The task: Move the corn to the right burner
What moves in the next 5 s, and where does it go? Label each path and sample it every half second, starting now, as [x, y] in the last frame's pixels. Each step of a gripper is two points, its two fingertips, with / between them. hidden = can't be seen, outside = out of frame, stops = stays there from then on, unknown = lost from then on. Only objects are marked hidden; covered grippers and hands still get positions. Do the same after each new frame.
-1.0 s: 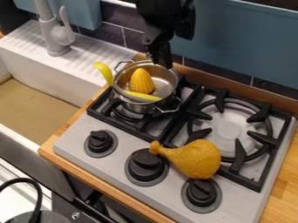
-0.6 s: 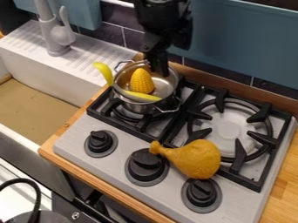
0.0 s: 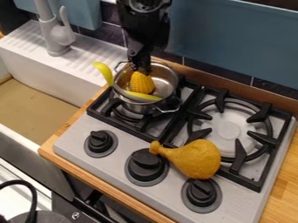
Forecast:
yellow toy corn: [142, 82] [142, 82] [142, 82] [142, 82] [142, 82] [142, 82] [144, 80] [150, 77] [175, 68] [214, 81] [240, 107]
black robot gripper: [136, 70]/[147, 74] [129, 78]/[140, 81] [128, 80]/[137, 81] [137, 86]/[145, 81] [139, 91]/[148, 83] [139, 90]/[147, 82] [141, 87]/[148, 79] [149, 81]/[155, 74] [174, 72]/[180, 65] [213, 85]/[219, 78] [242, 115]/[246, 105]

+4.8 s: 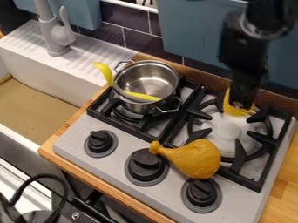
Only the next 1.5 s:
yellow toy corn: [239, 101] [241, 112] [240, 111] [239, 110]
black robot gripper: [240, 109]/[244, 100] [243, 120]/[247, 110] [240, 117]/[246, 107] [237, 115]/[244, 104]

